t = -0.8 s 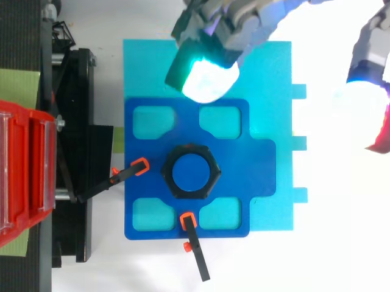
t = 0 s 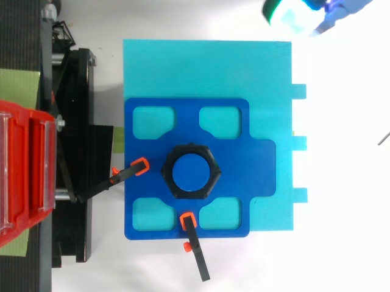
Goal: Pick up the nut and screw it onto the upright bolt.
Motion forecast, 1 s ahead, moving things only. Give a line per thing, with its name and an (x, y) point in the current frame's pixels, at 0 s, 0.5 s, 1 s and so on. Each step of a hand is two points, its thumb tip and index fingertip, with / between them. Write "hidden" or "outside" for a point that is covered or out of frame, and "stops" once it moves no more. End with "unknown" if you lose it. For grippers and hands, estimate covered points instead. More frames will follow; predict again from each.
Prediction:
robot hand with glowing fingertips: (289, 27)/(389, 125) (346, 22)/(389, 119) (355, 30)/(389, 128)

